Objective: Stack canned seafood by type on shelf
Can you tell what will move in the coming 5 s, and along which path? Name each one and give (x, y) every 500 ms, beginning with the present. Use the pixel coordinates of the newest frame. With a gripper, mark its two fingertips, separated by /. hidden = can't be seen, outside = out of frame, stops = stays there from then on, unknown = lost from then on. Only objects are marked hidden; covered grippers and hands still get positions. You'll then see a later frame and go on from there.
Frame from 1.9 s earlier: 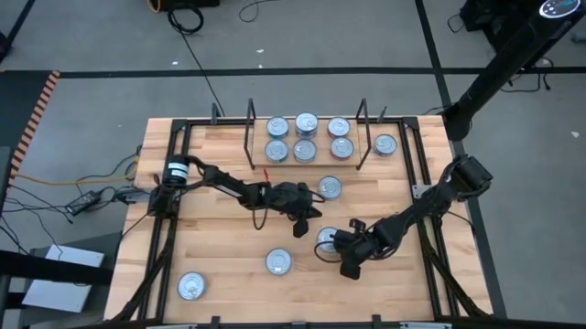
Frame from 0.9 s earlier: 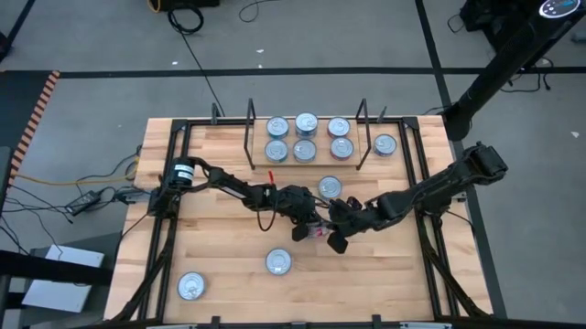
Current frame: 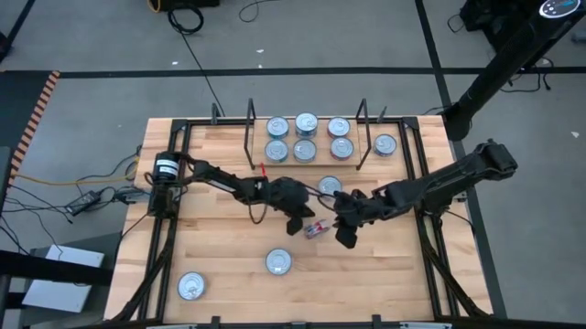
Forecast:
robot's left gripper: (314, 215)/(314, 216) (302, 222)/(302, 222) (293, 213)/(293, 213) stops
robot's right gripper: (333, 227)/(335, 221) (325, 235)/(324, 218) (320, 237)/(318, 221) (319, 237)/(317, 224) (321, 215)/(320, 206) (328, 132)/(330, 123) (332, 121)/(334, 112) (338, 126)/(339, 118) (340, 125)/(341, 116) (340, 135)/(342, 123) (337, 133)/(339, 123)

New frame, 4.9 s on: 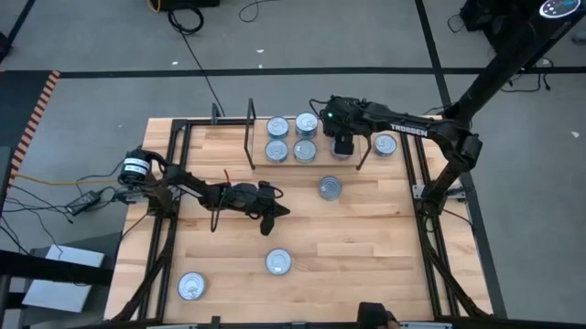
blue-labeled seafood can: (191, 286) (191, 286) (191, 286) (191, 286) (191, 286) (191, 286) (191, 288) (192, 288) (193, 287) (194, 287) (241, 257)
robot's left gripper: (290, 212)/(290, 212) (288, 222)/(288, 222) (282, 226)/(282, 226) (263, 225)/(263, 225) (208, 260)/(208, 260) (196, 271)/(196, 272) (204, 272)/(203, 279) (200, 275)/(197, 281) (189, 275)/(186, 280) (197, 273)/(197, 273) (237, 245)/(237, 245)
robot's right gripper: (339, 134)/(341, 122) (306, 161)/(307, 161) (288, 188)/(288, 188) (313, 193)/(313, 193) (316, 199)/(316, 199) (315, 198)/(315, 198) (315, 205)/(315, 205) stops

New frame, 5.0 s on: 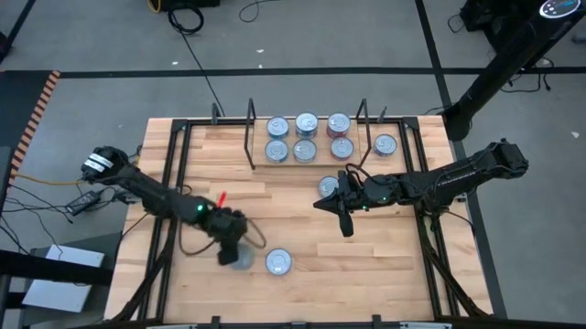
blue-labeled seafood can: (241, 257) (272, 209) (281, 221) (288, 222) (288, 222) (288, 222) (287, 222) (290, 225) (301, 234) (307, 237) (307, 237)
robot's left gripper: (237, 245)/(237, 245) (267, 198)/(267, 198) (279, 208)/(279, 208) (287, 200)/(288, 203) (290, 207)/(290, 208) (292, 213)/(292, 213) (291, 217)/(291, 217) (291, 218)/(291, 218) (291, 222)/(291, 222) (295, 225)/(295, 225) (302, 221)/(302, 221)
robot's right gripper: (314, 206)/(314, 205) (315, 208)/(315, 208) (316, 210)/(316, 209) (310, 222)/(310, 221) (298, 240)/(298, 240) (292, 239)/(292, 238) (291, 225)/(291, 225) (291, 222)/(291, 221) (290, 216)/(290, 216) (307, 233)/(307, 232) (318, 248)/(318, 248)

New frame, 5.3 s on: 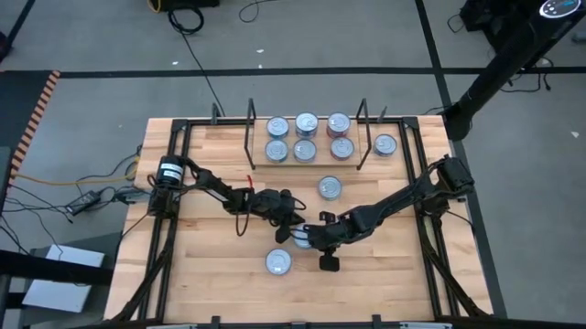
blue-labeled seafood can: (305, 236) (300, 236) (296, 236) (293, 231) (295, 234) (296, 234) (298, 228) stops
robot's left gripper: (305, 221)/(305, 221) (302, 227)/(302, 227) (301, 228)/(301, 228) (301, 231)/(301, 231) (298, 230)/(298, 230) (296, 229)/(296, 229) (286, 224)/(286, 224) (287, 231)/(287, 231) (281, 223)/(279, 229) (293, 210)/(290, 225) (299, 212)/(295, 228)
robot's right gripper: (315, 249)/(315, 248) (309, 243)/(309, 243) (302, 238)/(302, 237) (296, 228)/(297, 228) (296, 224)/(296, 223) (305, 245)/(305, 244) (305, 231)/(306, 230) (301, 217)/(301, 217) (307, 214)/(307, 213) (320, 224)/(320, 223) (326, 225)/(327, 224)

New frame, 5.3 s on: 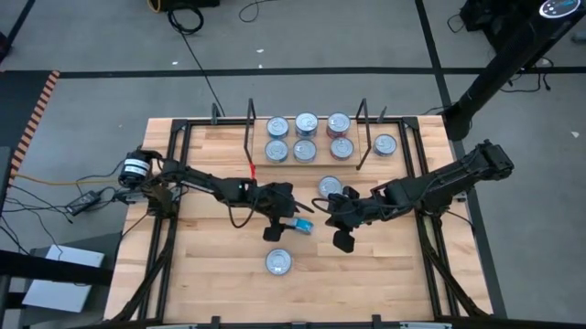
blue-labeled seafood can: (301, 226) (303, 227) (305, 228) (306, 230) (307, 229) (307, 227) (308, 226) (304, 183) hidden hidden hidden
robot's left gripper: (299, 212)/(295, 228) (300, 212)/(297, 226) (302, 217)/(299, 227) (298, 219)/(294, 232) (304, 219)/(299, 233) (307, 221)/(302, 235) (305, 221)/(303, 229) (306, 181)/(306, 190) (284, 127)/(288, 136) (273, 115)/(277, 123) (276, 114)/(278, 122)
robot's right gripper: (327, 225)/(327, 224) (327, 223)/(327, 223) (327, 225)/(327, 224) (321, 239)/(322, 237) (317, 237)/(317, 236) (311, 233)/(311, 232) (324, 225)/(325, 224) (345, 206)/(345, 206) (350, 193)/(350, 192) (349, 190)/(350, 189) (350, 188)/(350, 187)

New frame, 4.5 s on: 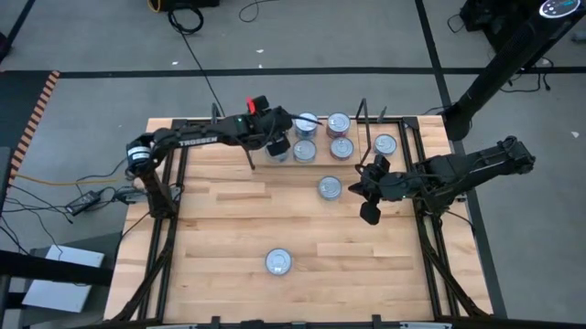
robot's left gripper: (273, 115)/(277, 123) (276, 114)/(278, 122) (278, 117)/(280, 125) (273, 122)/(274, 132) (269, 123)/(270, 133) (270, 124)/(271, 134) (266, 126)/(267, 136) (267, 128)/(267, 135) (264, 114)/(265, 122) (266, 117)/(267, 127) (267, 123)/(268, 133)

